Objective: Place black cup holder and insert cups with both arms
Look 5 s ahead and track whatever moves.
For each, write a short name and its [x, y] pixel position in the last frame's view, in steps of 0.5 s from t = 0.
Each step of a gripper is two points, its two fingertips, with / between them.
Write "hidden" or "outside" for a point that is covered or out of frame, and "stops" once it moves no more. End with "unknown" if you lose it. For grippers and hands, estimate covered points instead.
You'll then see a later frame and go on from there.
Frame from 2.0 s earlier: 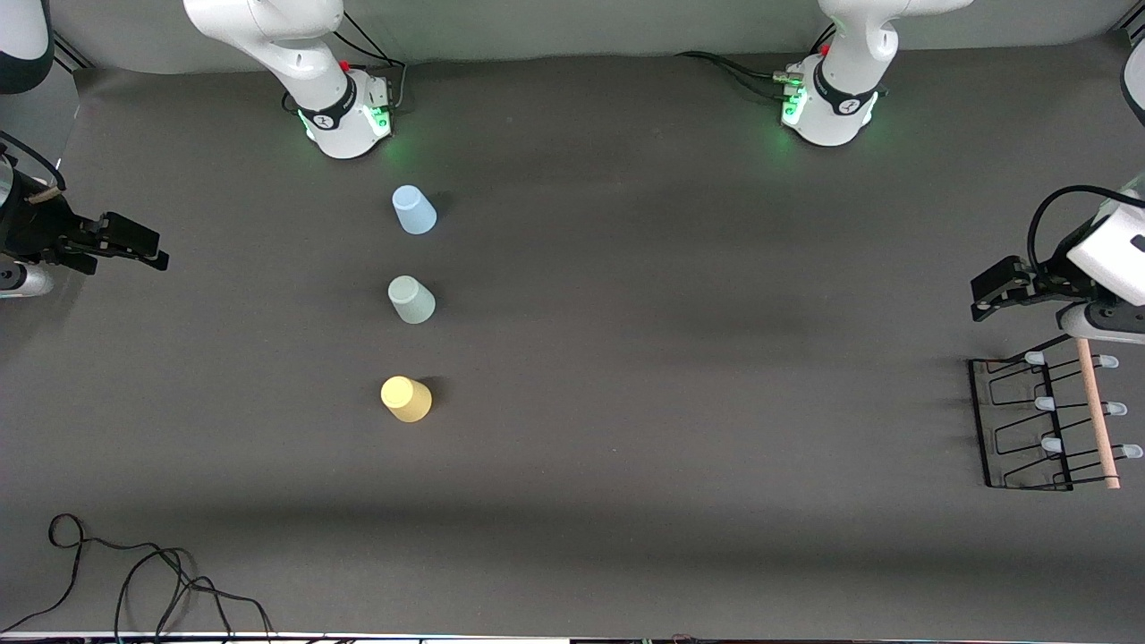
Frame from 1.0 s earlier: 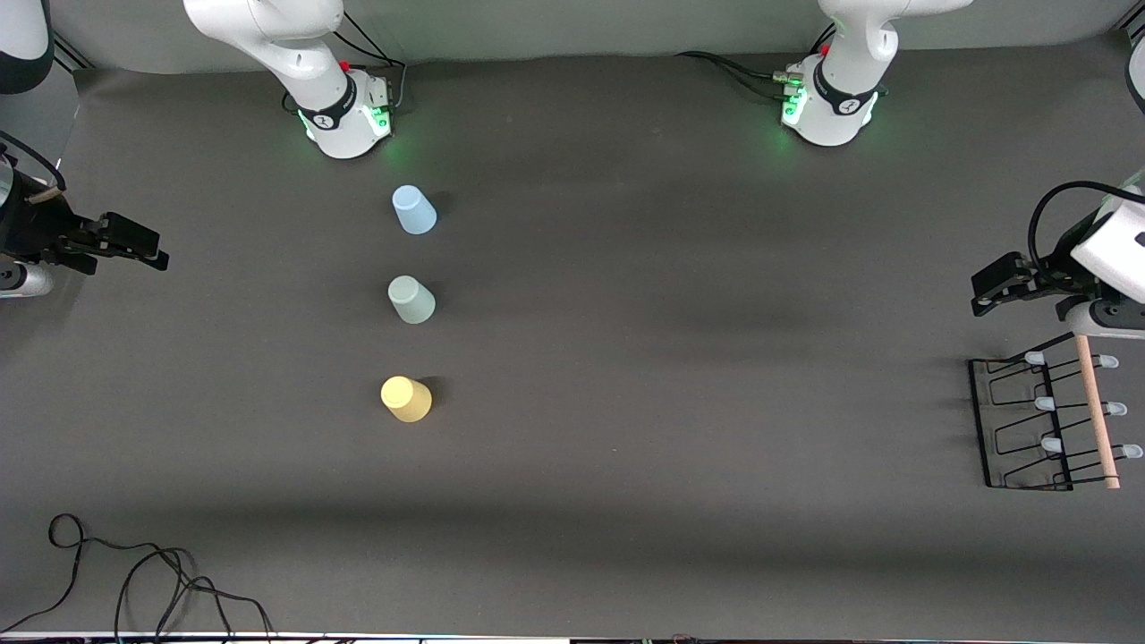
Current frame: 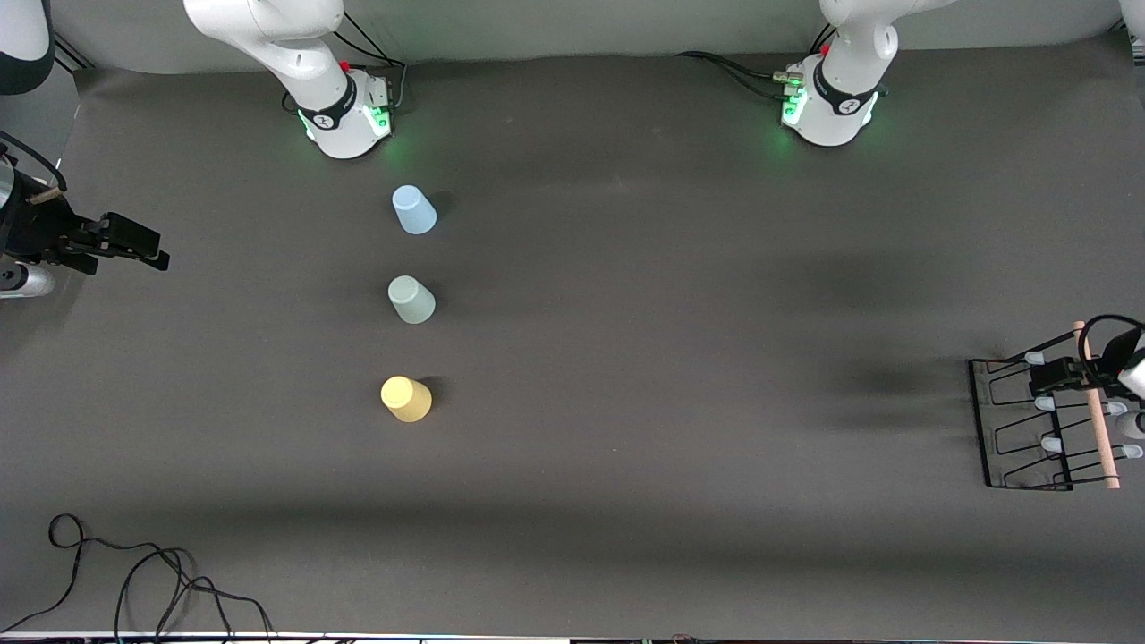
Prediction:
black wire cup holder with wooden handle: [1048, 417] [1048, 417] [1048, 417] [1047, 417] [1057, 413] [945, 397] [799, 367] [686, 345] [647, 340] [609, 335] [592, 334]
robot's left gripper: [1036, 388]/[1105, 389] [1064, 389]/[1127, 398] [1067, 393]/[1108, 401] [1076, 397]/[1087, 399] [1087, 396]/[1098, 397] [976, 380]/[987, 380] [801, 339]/[812, 338] [669, 315]/[679, 314] [609, 309]/[619, 308] [585, 304]/[594, 304] [581, 307]/[590, 306]
robot's right gripper: [99, 268]/[165, 264] [99, 268]/[165, 264] [99, 268]/[165, 264] [99, 268]/[165, 264] [98, 268]/[165, 264] [97, 268]/[163, 264] [96, 268]/[162, 264] [96, 267]/[162, 264] [103, 263]/[167, 267] [166, 262]/[224, 270] [280, 264]/[330, 277]

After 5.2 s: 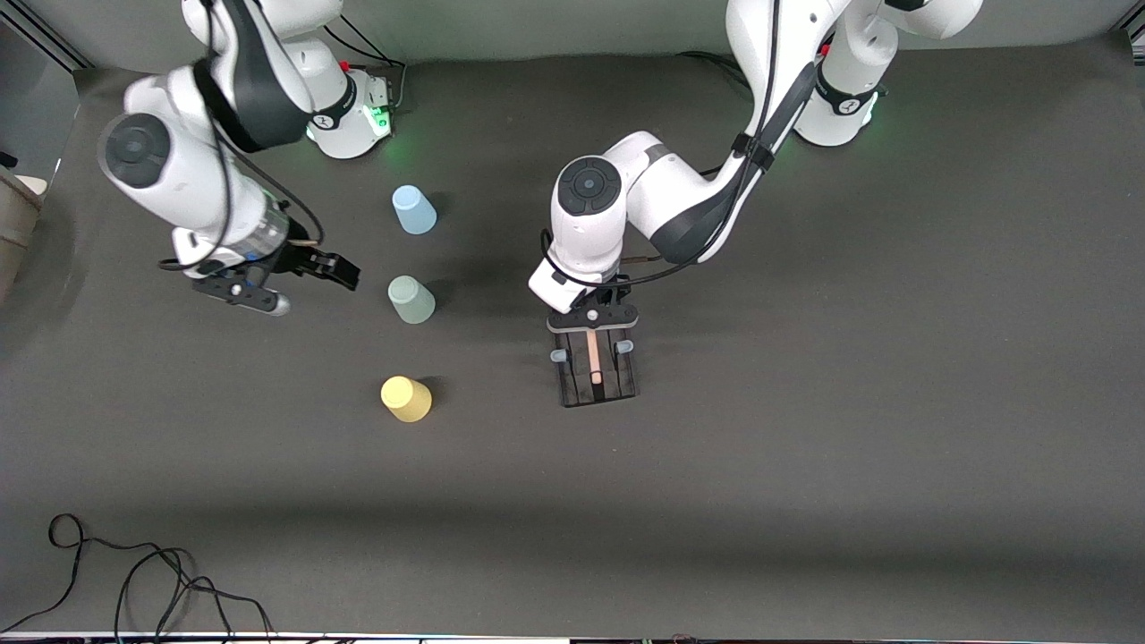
pale green cup: [412, 299] [412, 299] [412, 299] [411, 300] [408, 300] [400, 289] [444, 280] [520, 281] [554, 289] stops
robot's left gripper: [582, 308]/[591, 307] [565, 316]/[609, 313] [594, 332]/[654, 323] [740, 356]/[808, 342] [941, 372]/[1018, 370] [980, 294]/[1062, 297] [983, 287]/[1061, 296] [987, 291]/[1065, 299] stops
robot's right gripper: [305, 271]/[353, 285] [337, 282]/[382, 295] [375, 292]/[416, 305] [385, 294]/[425, 305] [394, 298]/[423, 306] [380, 281]/[412, 289] [413, 269]/[446, 282] [513, 268]/[545, 284] [543, 275]/[574, 291] [537, 279]/[577, 300] [520, 283]/[564, 307]

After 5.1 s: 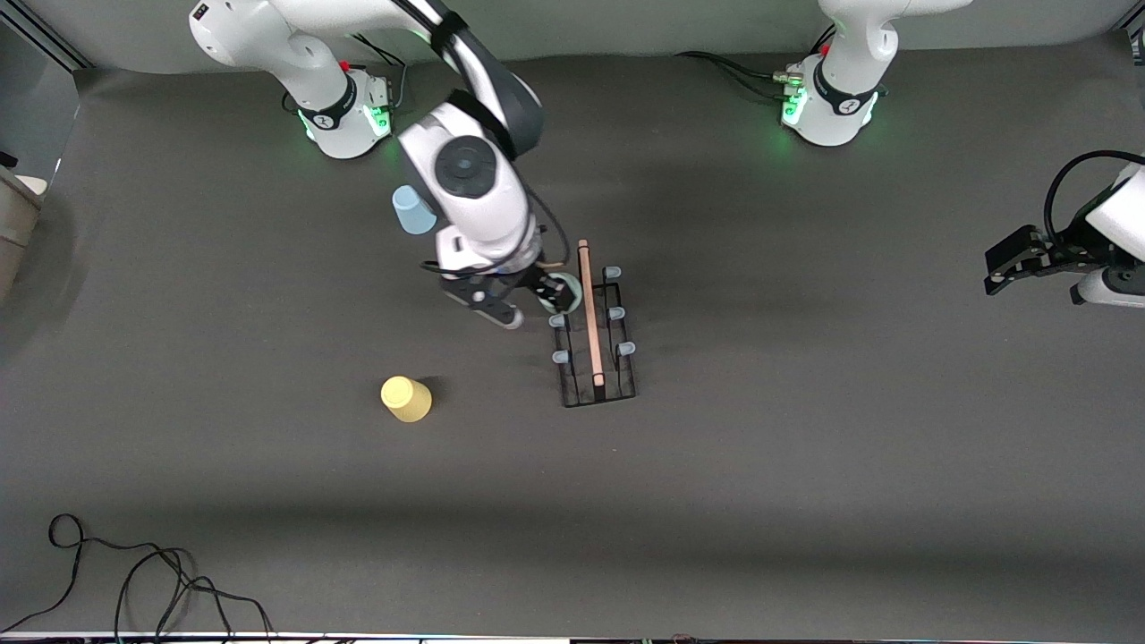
yellow cup: [406, 399] [406, 399] [406, 399] [407, 399] [408, 400] [409, 400] [406, 387] [439, 365] [496, 347] [535, 352] [553, 362]
robot's right gripper: [511, 283]/[556, 307] [410, 305]/[461, 323] [338, 375]/[388, 382] [361, 397]/[407, 404] [381, 403]/[425, 410] [391, 406]/[423, 410] [389, 394]/[422, 398] [392, 375]/[425, 383] [474, 346]/[508, 359] [522, 349]/[554, 365] [533, 361]/[564, 377]

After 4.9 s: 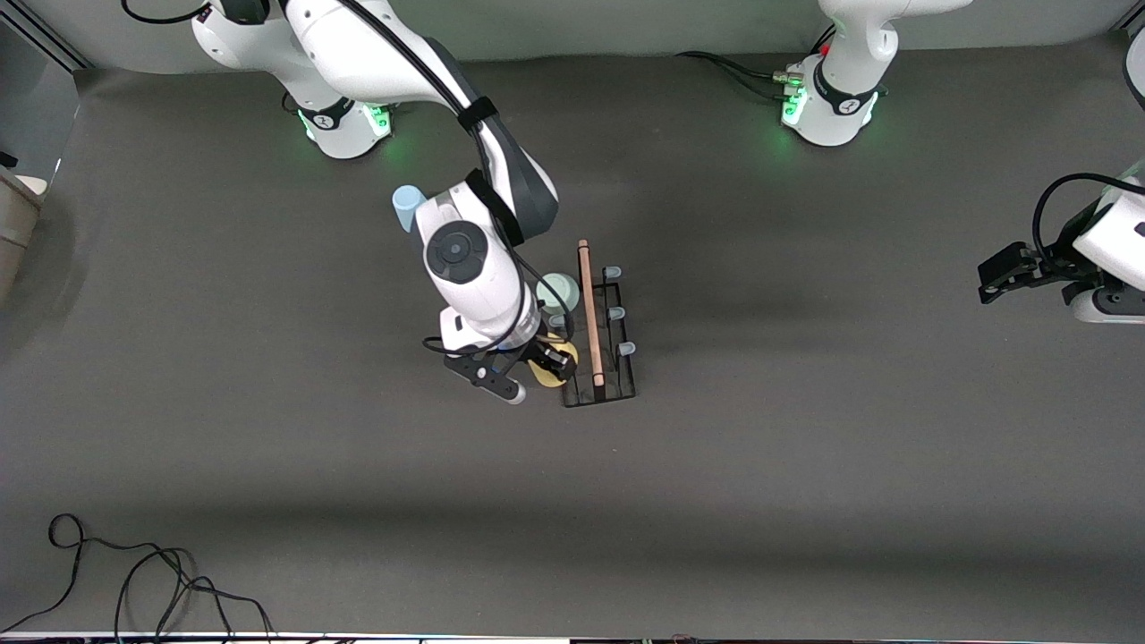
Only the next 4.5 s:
robot's right gripper: [529, 359]/[561, 375] [527, 358]/[570, 380] [473, 341]/[522, 364] [300, 287]/[357, 301] [140, 264]/[206, 265] [112, 276]/[175, 276] [112, 284]/[178, 282] [106, 278]/[171, 275] [106, 262]/[171, 259] [99, 270]/[165, 266]

